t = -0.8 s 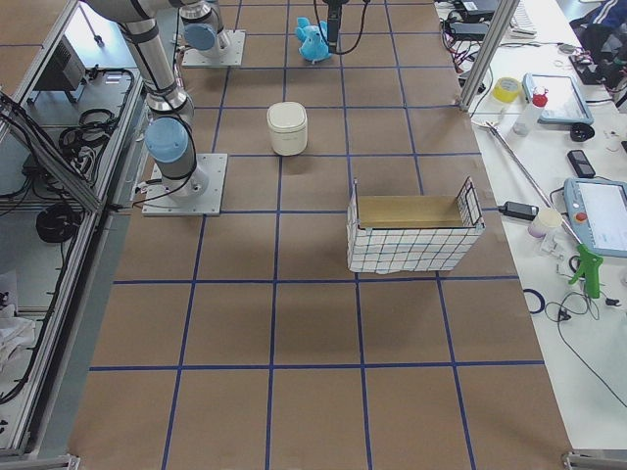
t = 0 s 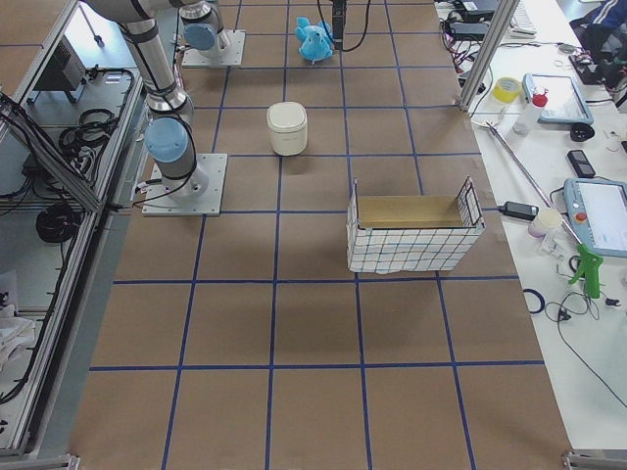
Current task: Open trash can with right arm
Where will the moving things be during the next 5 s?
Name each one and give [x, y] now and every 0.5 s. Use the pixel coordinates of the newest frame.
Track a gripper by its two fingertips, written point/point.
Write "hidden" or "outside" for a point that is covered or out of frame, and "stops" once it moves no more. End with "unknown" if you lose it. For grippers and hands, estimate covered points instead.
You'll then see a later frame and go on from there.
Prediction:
black robot gripper: [337, 49]/[339, 49] [327, 56]/[329, 56] [317, 62]/[319, 62] [304, 80]/[306, 80] [289, 107]/[291, 107] [284, 117]/[286, 117] [297, 104]/[299, 104] [310, 90]/[312, 90] [322, 74]/[324, 74] [332, 56]/[334, 56] [334, 52]/[336, 52]

